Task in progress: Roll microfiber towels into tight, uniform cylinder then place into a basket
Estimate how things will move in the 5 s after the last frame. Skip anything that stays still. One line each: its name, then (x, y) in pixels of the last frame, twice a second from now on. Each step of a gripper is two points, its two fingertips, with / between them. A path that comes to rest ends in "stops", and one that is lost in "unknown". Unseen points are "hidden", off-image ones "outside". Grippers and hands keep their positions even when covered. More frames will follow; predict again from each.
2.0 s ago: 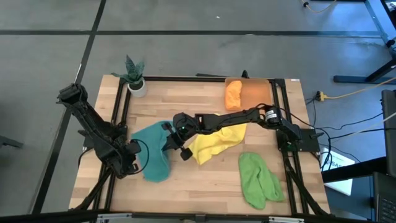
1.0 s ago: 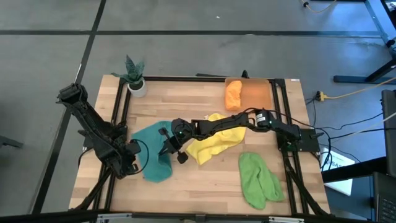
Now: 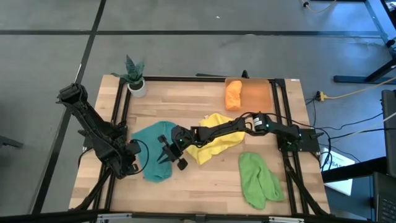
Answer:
teal microfiber towel: (155, 149) (155, 149) (157, 147) (160, 145) stops
robot's left gripper: (134, 155)/(135, 156) (141, 150)/(141, 152) (146, 147)/(146, 149) (153, 143)/(154, 144) (156, 140)/(157, 141) (156, 147)/(156, 148) (153, 154)/(153, 156) stops
robot's right gripper: (159, 164)/(157, 161) (159, 151)/(157, 147) (171, 145)/(169, 140) (178, 142)/(177, 137) (185, 143)/(183, 138) (187, 132)/(187, 128) (186, 130)/(187, 125) (189, 129)/(190, 125) (191, 129)/(192, 126) (180, 131)/(180, 130) (166, 122)/(166, 122)

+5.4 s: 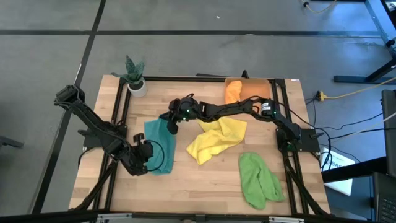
robot's left gripper: (152, 154)/(152, 156) (152, 154)/(152, 156) (152, 154)/(152, 156) (152, 154)/(152, 156) (157, 165)/(156, 167) (159, 167)/(159, 169) (160, 167)/(160, 169) stops
robot's right gripper: (160, 118)/(160, 118) (159, 119)/(159, 119) (158, 120)/(159, 117) (157, 123)/(158, 117) (173, 132)/(172, 126) (179, 145)/(177, 138) (179, 151)/(177, 145) stops

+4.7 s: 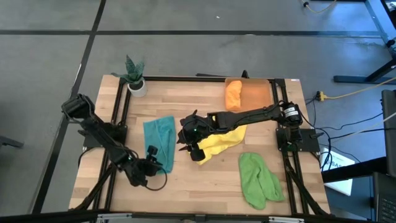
teal microfiber towel: (159, 144) (159, 144) (159, 144) (159, 144) (159, 144) (159, 144) (158, 146) (156, 148) (155, 149) stops
robot's left gripper: (162, 165)/(161, 168) (162, 168)/(161, 171) (162, 168)/(161, 171) (162, 166)/(161, 169) (162, 164)/(161, 167) (162, 167)/(162, 167) (157, 164)/(157, 164) (152, 168)/(152, 168) (146, 164)/(146, 164) (145, 165)/(145, 165) (143, 166)/(143, 166)
robot's right gripper: (179, 151)/(177, 145) (179, 151)/(177, 145) (179, 151)/(177, 145) (179, 151)/(177, 145) (179, 151)/(177, 145) (179, 151)/(177, 145) (179, 151)/(177, 145) (179, 151)/(177, 145) (171, 153)/(169, 147) (164, 153)/(162, 147) (162, 155)/(161, 149)

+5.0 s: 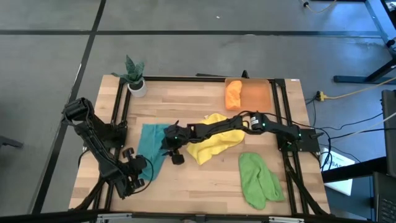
teal microfiber towel: (153, 151) (153, 151) (153, 151) (155, 152) (157, 153) (159, 155) (160, 153) (162, 151) stops
robot's left gripper: (143, 166)/(143, 166) (141, 167)/(141, 167) (137, 170)/(137, 170) (136, 175)/(136, 175) (136, 178)/(136, 178) (138, 178)/(138, 178) (138, 177)/(138, 179) (141, 169)/(142, 172) (150, 154)/(151, 156) (158, 135)/(160, 138) (168, 127)/(169, 129)
robot's right gripper: (162, 155)/(161, 149) (165, 148)/(164, 142) (169, 146)/(168, 140) (173, 149)/(172, 143) (179, 152)/(178, 146) (180, 148)/(179, 143) (181, 146)/(180, 141) (181, 145)/(180, 140) (180, 146)/(179, 140) (190, 137)/(189, 131) (200, 133)/(200, 126)

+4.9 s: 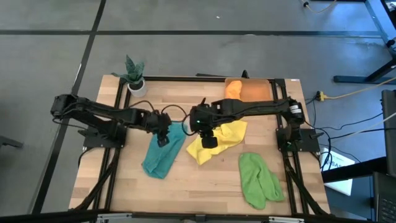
robot's left gripper: (168, 129)/(169, 132) (168, 126)/(168, 129) (170, 129)/(171, 131) (170, 130)/(170, 132) (172, 129)/(172, 129) (171, 128)/(171, 129) (172, 119)/(172, 121) (169, 123)/(170, 125) stops
robot's right gripper: (199, 134)/(198, 127) (203, 130)/(203, 123) (205, 127)/(204, 120) (204, 127)/(204, 120) (204, 127)/(204, 120) (204, 127)/(203, 120) (202, 127)/(202, 120) stops

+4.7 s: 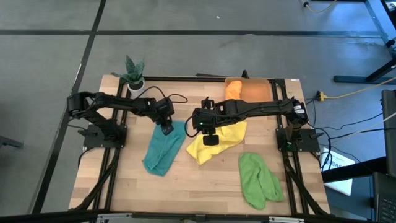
robot's left gripper: (169, 124)/(170, 126) (171, 122)/(172, 124) (171, 123)/(172, 124) (173, 123)/(173, 123) (173, 123)/(173, 123) (173, 122)/(174, 124) (173, 122)/(174, 123) (174, 126)/(175, 128) (173, 125)/(173, 125) (165, 123)/(165, 123) (155, 120)/(155, 120)

